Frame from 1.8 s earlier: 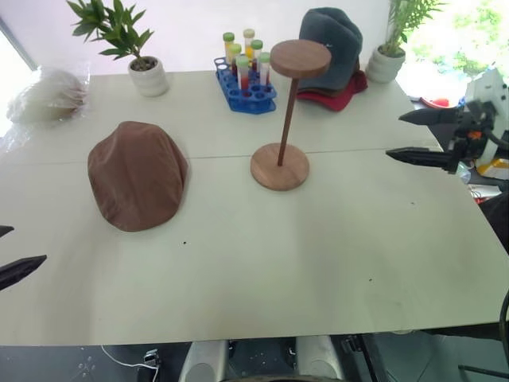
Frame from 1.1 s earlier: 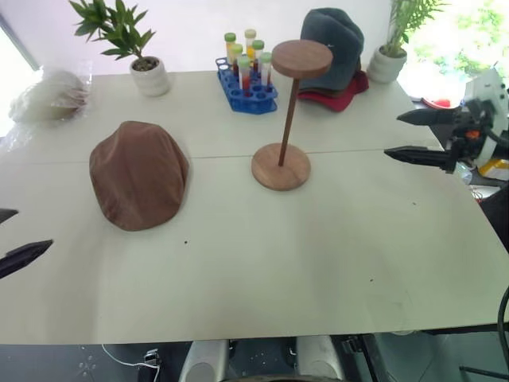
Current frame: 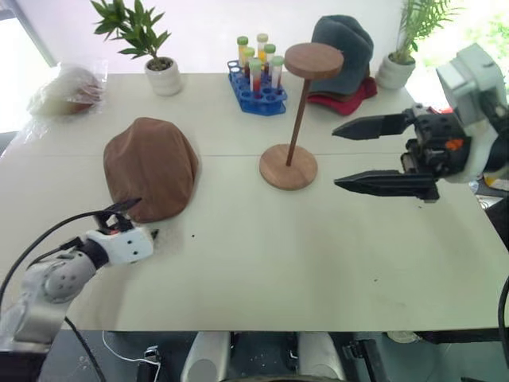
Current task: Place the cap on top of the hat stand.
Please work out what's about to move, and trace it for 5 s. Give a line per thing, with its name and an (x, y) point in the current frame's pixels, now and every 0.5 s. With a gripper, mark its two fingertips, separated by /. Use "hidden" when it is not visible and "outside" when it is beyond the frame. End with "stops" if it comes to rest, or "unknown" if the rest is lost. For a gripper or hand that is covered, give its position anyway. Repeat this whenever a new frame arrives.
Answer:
brown flat cap: (150, 169) (151, 162) (151, 155) (153, 151) (137, 122) (170, 66) (272, 55) (324, 60) (312, 71) (301, 82) (290, 86)
left gripper: (142, 199)/(158, 230) (138, 179)/(155, 207) (135, 160)/(152, 183) (140, 159)/(148, 172) (124, 133)/(126, 139) (146, 72)/(147, 78) (248, 48)/(247, 55) (298, 48)/(296, 60) (271, 66)/(272, 98) (244, 84)/(248, 136) (201, 95)/(207, 147)
right gripper: (332, 133)/(333, 182) (330, 130)/(330, 178) (328, 127)/(327, 174) (328, 127)/(327, 174) (332, 126)/(330, 173) (353, 111)/(346, 158) (379, 88)/(366, 136) (390, 75)/(376, 123) (386, 75)/(373, 122) (382, 74)/(369, 121) (355, 76)/(341, 125)

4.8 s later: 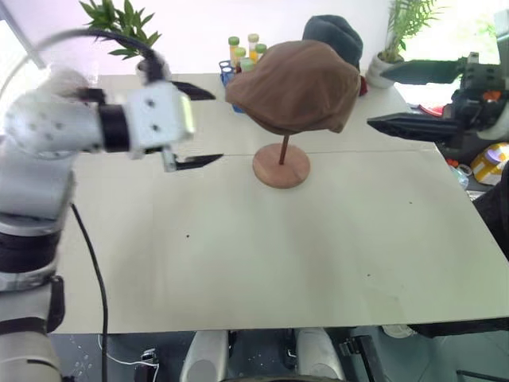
brown flat cap: (293, 87) (286, 86) (280, 85) (281, 84) (290, 66) (296, 60) (296, 69) (297, 78) (286, 81) (285, 79) (288, 78)
left gripper: (216, 98)/(224, 155) (180, 92)/(183, 134) (152, 87)/(151, 117) (155, 86)/(154, 117) (158, 86)/(156, 118) (157, 79)/(155, 110) (153, 66)/(152, 98) (149, 54)/(149, 86) (154, 55)/(154, 87) (160, 57)/(160, 88) (160, 54)/(161, 85)
right gripper: (379, 74)/(367, 121) (319, 80)/(303, 131) (267, 86)/(251, 134) (250, 92)/(247, 110) (272, 54)/(269, 67) (289, 48)/(286, 63) (293, 77)/(291, 90) (297, 106)/(297, 118) (302, 80)/(288, 124) (304, 84)/(291, 120) (304, 95)/(303, 108)

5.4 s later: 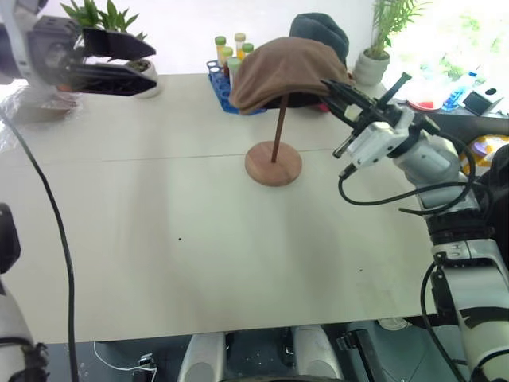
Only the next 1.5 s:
right gripper: (321, 80)/(318, 95) (332, 87)/(313, 117) (371, 102)/(348, 142) (410, 58)/(405, 88)

